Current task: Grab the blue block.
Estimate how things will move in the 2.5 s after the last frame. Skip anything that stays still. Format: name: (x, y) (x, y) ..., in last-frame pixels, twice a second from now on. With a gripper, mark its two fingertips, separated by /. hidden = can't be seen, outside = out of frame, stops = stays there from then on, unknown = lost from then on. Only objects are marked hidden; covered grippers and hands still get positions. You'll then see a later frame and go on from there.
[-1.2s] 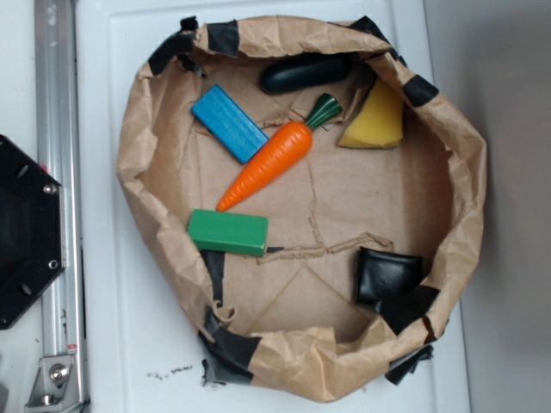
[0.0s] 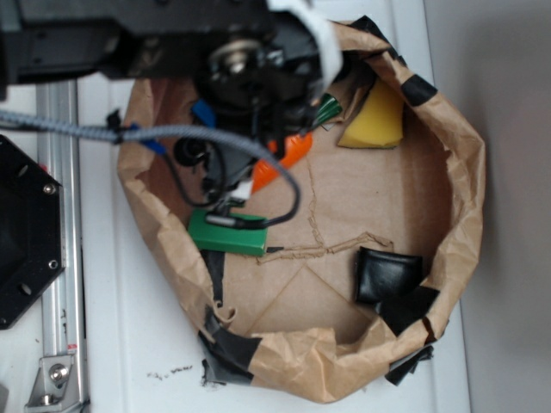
blue block: (230, 123) (229, 124) (228, 126) (240, 132) (261, 141) (277, 148)
robot's right gripper: (268, 88)/(252, 179) (237, 131)/(204, 202) (261, 112)/(227, 179) (258, 95)/(220, 158) (255, 97)/(227, 149) (319, 128)/(303, 203)

